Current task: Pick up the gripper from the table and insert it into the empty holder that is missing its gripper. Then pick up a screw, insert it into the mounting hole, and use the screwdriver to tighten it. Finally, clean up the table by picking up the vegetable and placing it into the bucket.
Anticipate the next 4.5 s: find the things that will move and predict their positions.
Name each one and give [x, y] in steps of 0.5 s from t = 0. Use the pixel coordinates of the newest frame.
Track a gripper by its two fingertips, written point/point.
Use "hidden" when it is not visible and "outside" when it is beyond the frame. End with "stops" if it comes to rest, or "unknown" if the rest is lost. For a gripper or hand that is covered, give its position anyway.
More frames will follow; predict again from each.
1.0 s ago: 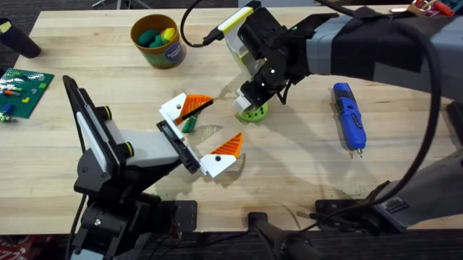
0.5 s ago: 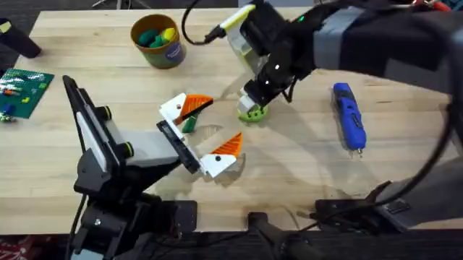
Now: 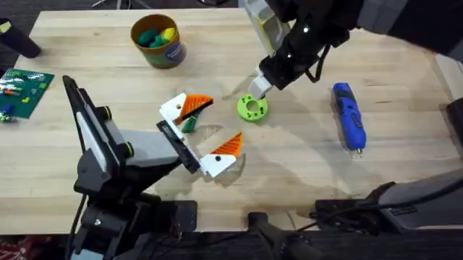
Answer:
small dark screw: [256, 114] [256, 114] [256, 114] hidden hidden hidden hidden [255, 113] [258, 103] [261, 92]
robot's right gripper: [261, 92]/[279, 78] [262, 96]/[280, 83] [257, 110]/[276, 99] [254, 113]/[271, 103] [257, 111]/[268, 105] [258, 111]/[265, 106] [260, 111]/[264, 108] [262, 108]/[262, 108] [262, 108]/[262, 108] [263, 94]/[263, 94]

